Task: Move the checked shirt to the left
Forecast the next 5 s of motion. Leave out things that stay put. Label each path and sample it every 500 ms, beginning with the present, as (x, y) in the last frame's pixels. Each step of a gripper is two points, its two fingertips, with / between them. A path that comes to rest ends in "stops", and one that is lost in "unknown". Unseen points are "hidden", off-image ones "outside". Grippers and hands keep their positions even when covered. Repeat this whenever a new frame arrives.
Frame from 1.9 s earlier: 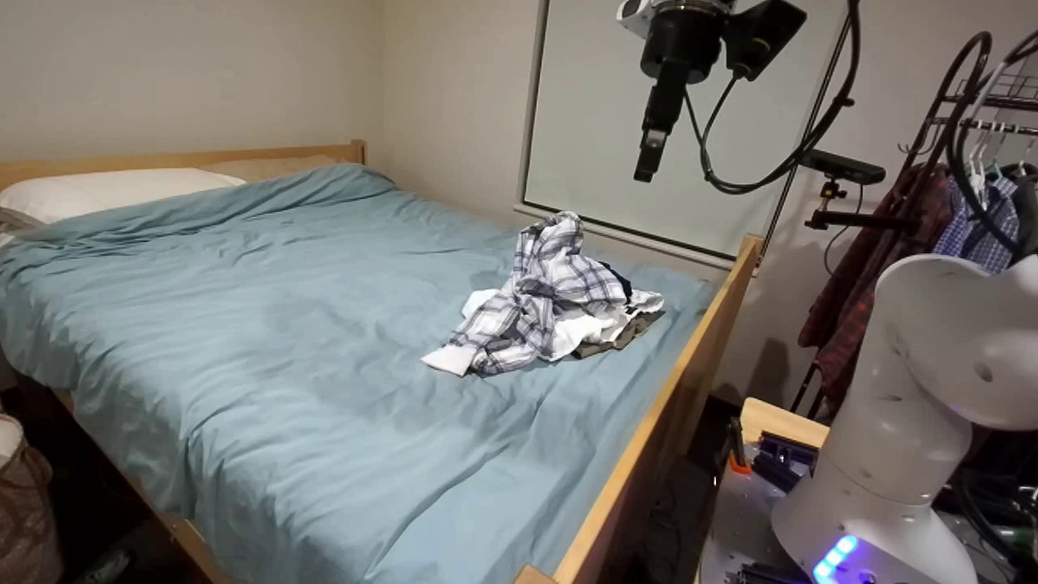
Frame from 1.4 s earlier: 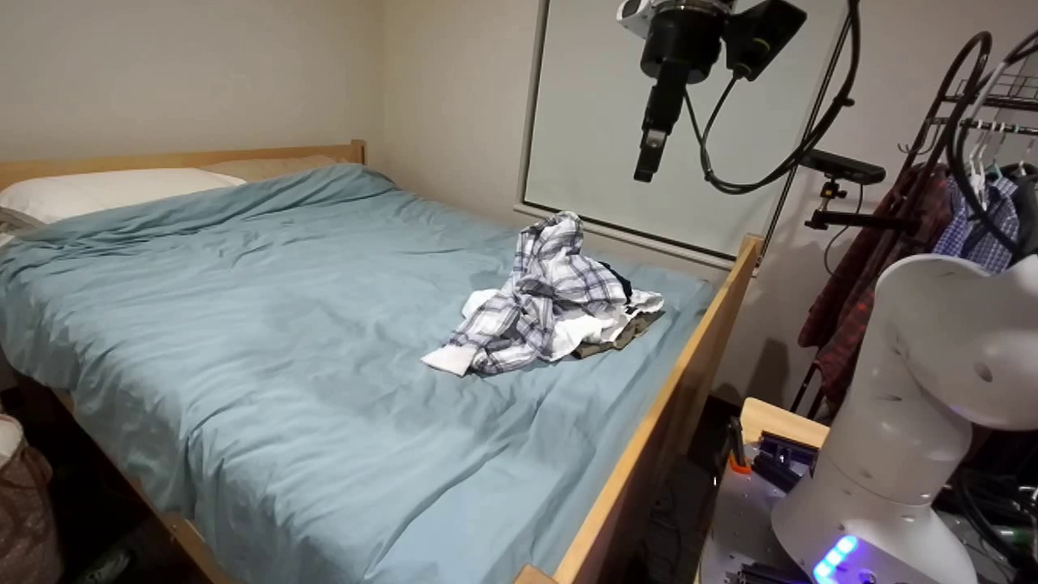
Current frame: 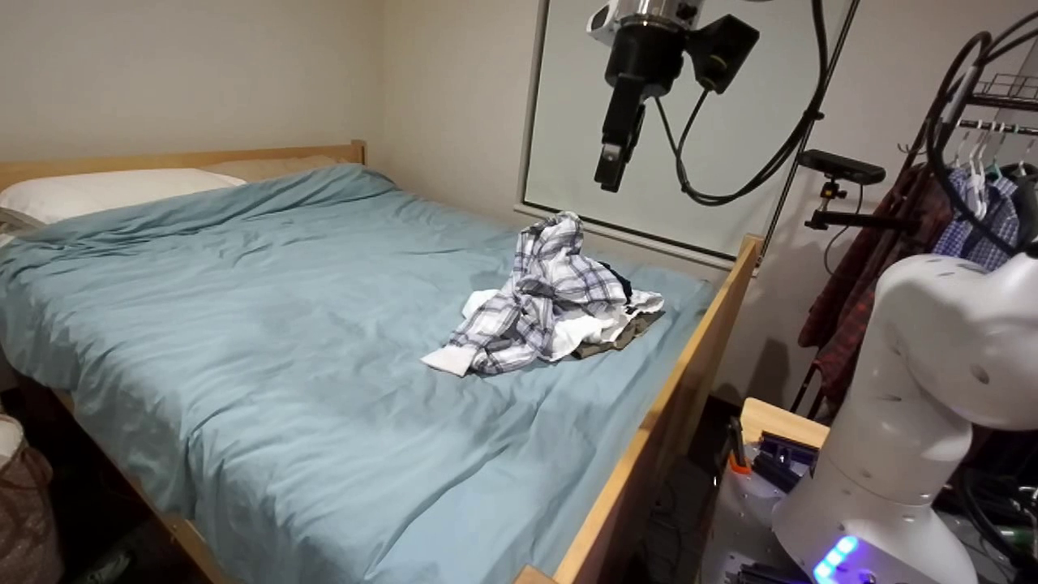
gripper: (610, 191)/(603, 184) (581, 198)/(562, 194) (551, 216)/(520, 219) (562, 214)/(528, 214) (559, 224)/(520, 217) (575, 232)/(540, 222) (585, 230)/(553, 219) (610, 245)/(580, 235) (632, 276)/(605, 265) (622, 295)/(597, 279) (611, 310)/(589, 295)

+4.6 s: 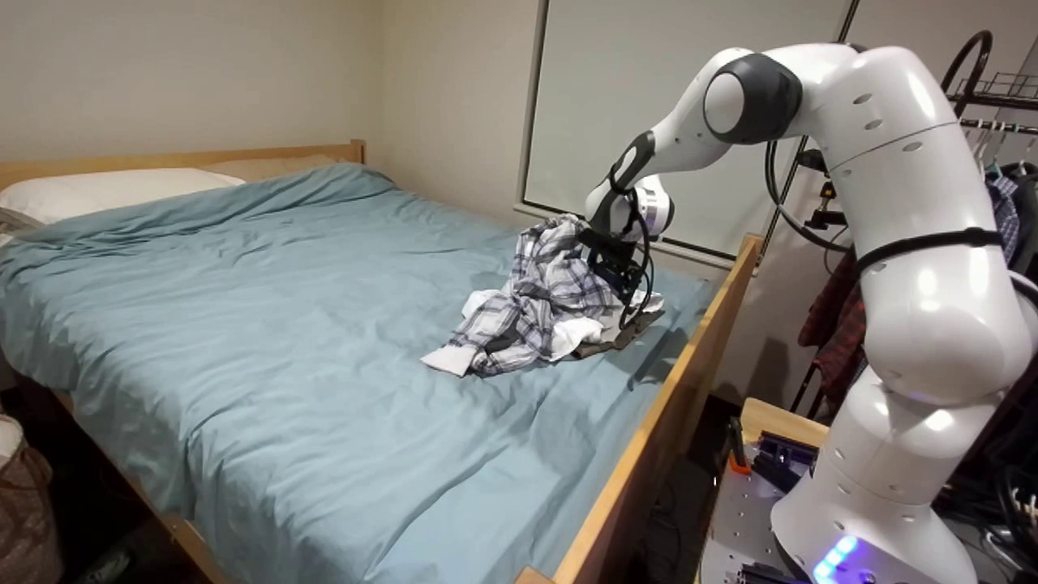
checked shirt: (527, 302) (525, 305) (524, 305) (527, 302) (546, 307) (553, 311) (558, 330) (552, 360) (542, 394) (532, 428) (494, 475)
gripper: (620, 298)/(595, 282) (609, 311)/(589, 297) (599, 308)/(591, 303) (608, 267)/(605, 266) (657, 248)/(653, 247) (668, 260)/(664, 260) (657, 310)/(653, 311) (632, 365)/(629, 366) (630, 363)/(627, 365) (597, 445)/(595, 449) (469, 505)/(467, 513)

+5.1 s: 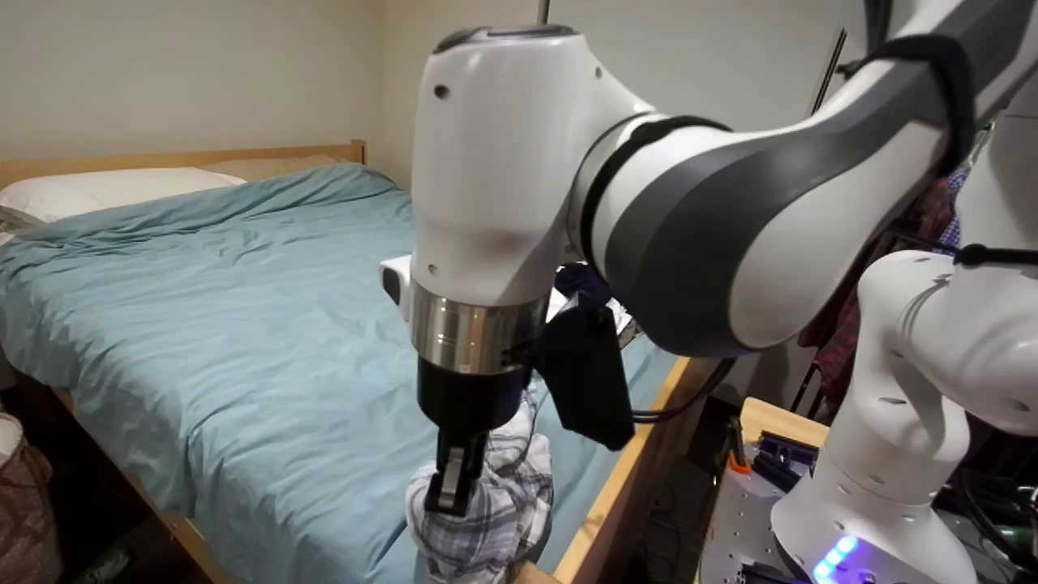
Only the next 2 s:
checked shirt: (488, 482) (467, 459) (482, 423) (501, 432) (503, 438)
gripper: (458, 505)/(456, 513) (417, 389)/(413, 393) (506, 302)/(503, 304) (572, 326)/(562, 334) (576, 347)/(553, 373)

